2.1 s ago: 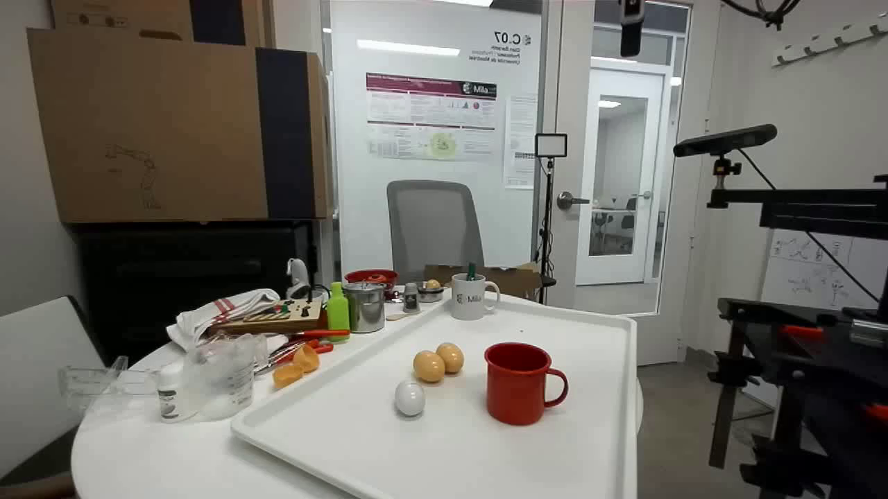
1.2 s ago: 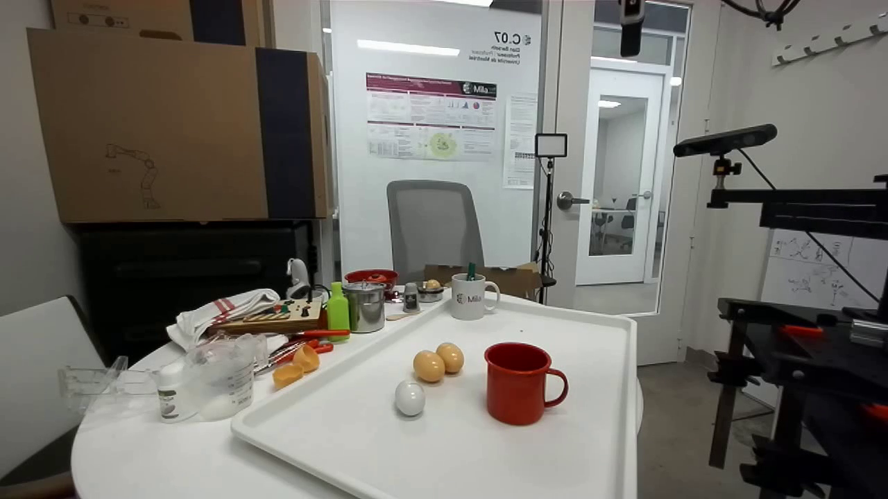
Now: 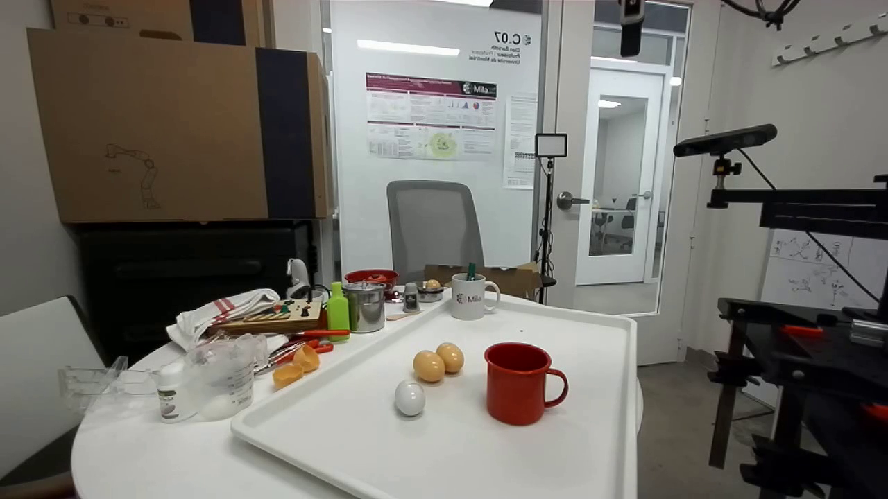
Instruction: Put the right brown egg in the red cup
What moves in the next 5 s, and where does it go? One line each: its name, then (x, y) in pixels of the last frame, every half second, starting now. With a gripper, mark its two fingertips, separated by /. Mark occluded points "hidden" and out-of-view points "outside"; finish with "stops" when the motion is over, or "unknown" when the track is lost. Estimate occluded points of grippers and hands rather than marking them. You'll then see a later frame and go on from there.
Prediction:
gripper: (627, 55)/(626, 24) (627, 55)/(626, 24) (627, 55)/(626, 24) (627, 55)/(626, 24) (627, 55)/(626, 24) (627, 55)/(626, 24) (627, 55)/(626, 24) (625, 57)/(623, 28) (602, 74)/(590, 67) stops

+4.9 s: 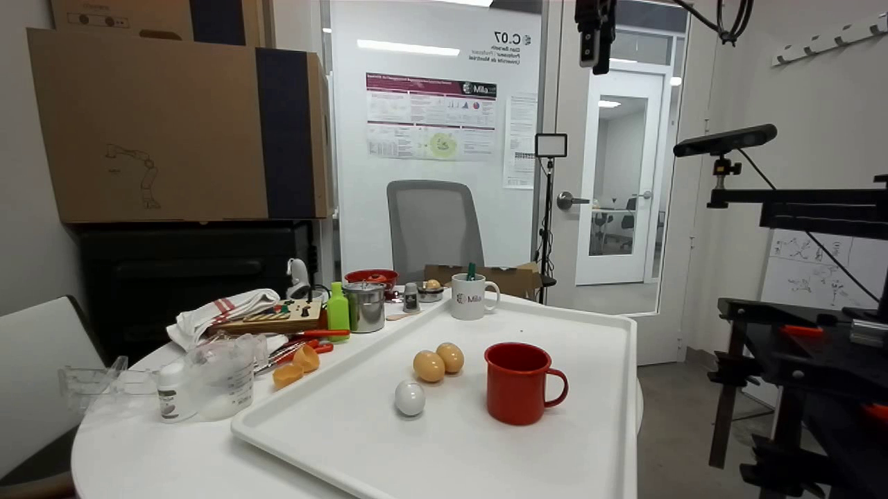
gripper: (599, 73)/(585, 67) (580, 80)/(566, 71) (526, 105)/(513, 98) (486, 158)/(472, 158) (486, 180)/(472, 183) (486, 181)/(471, 184) (481, 210)/(462, 219) (476, 241)/(450, 253) (484, 272)/(455, 287) (485, 278)/(457, 294) (478, 289)/(448, 304)

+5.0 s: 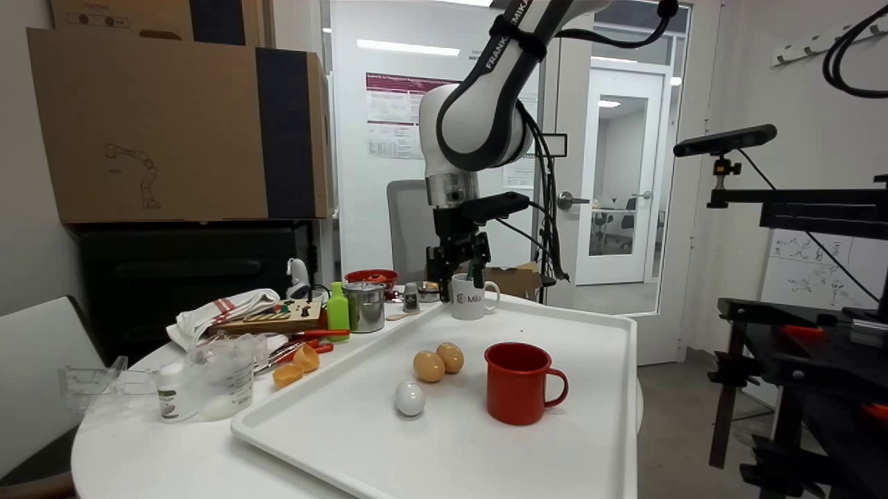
gripper: (478, 289)/(448, 304) (474, 318)/(438, 331) (470, 338)/(430, 349) (467, 348)/(423, 356) (473, 350)/(428, 357) (483, 353)/(438, 361) (483, 360)/(439, 369) (478, 360)/(438, 367) (471, 362)/(444, 368) stops

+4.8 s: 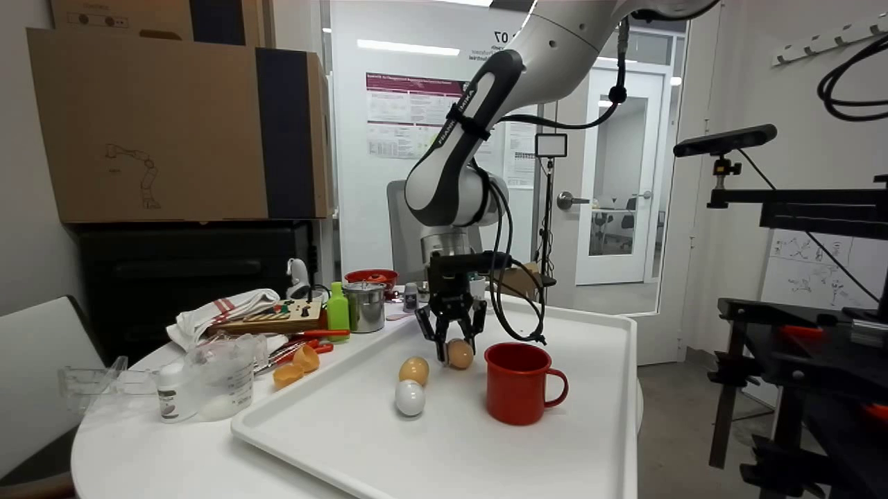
brown egg: (458, 353) (452, 338) (470, 316) (496, 309) (516, 312) hidden hidden hidden hidden hidden hidden
gripper: (469, 360)/(447, 364) (461, 347)/(439, 351) (473, 322)/(452, 327) (499, 315)/(480, 322) (514, 321)/(497, 327) (536, 327)/(521, 331) (546, 317)/(520, 322) (522, 310)/(490, 319) (508, 303)/(474, 315) (504, 294)/(468, 304) (504, 294)/(468, 304)

